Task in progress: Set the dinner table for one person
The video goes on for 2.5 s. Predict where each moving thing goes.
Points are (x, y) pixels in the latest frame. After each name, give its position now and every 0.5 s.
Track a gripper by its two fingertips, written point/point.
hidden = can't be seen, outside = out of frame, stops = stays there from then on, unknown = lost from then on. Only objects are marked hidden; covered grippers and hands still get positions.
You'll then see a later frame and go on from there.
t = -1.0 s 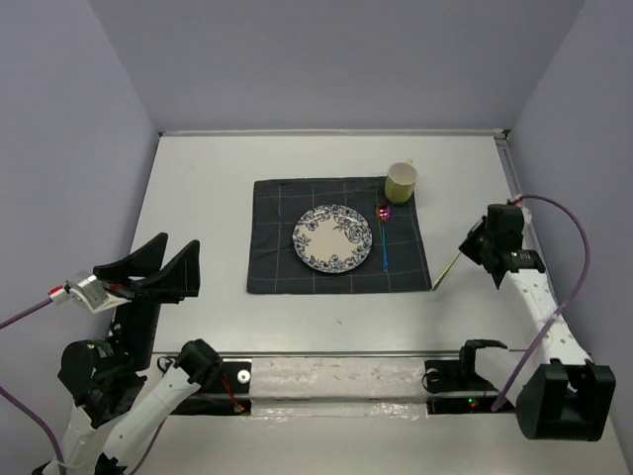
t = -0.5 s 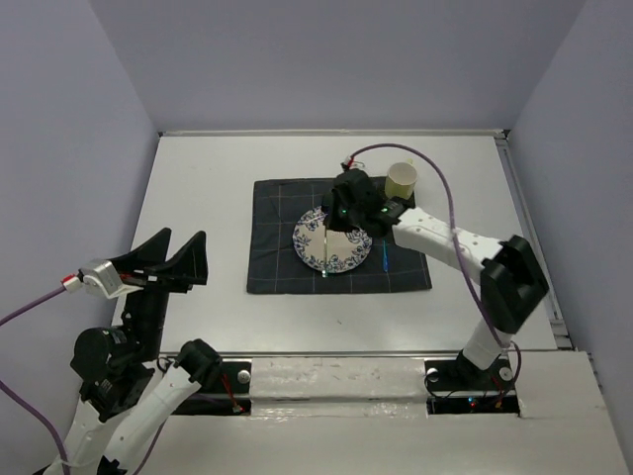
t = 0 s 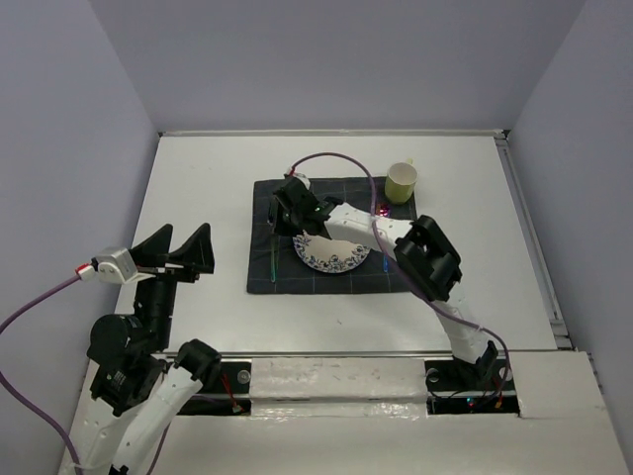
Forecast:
robot's right gripper: (274, 229)/(274, 229) (273, 225)/(273, 225) (280, 228)/(280, 228) (267, 219)/(293, 222) (320, 193)/(349, 189) (456, 234)/(477, 230)

